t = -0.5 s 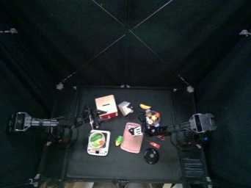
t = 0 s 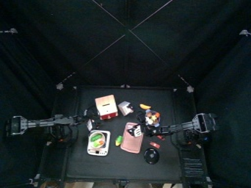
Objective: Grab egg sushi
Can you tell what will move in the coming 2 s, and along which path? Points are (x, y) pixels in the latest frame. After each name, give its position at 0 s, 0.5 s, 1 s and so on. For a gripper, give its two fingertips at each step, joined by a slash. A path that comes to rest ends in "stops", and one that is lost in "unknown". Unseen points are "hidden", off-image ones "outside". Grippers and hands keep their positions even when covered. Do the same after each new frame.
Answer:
left gripper: (98, 126)/(101, 121) (93, 128)/(96, 121) (96, 129)/(98, 120) stops

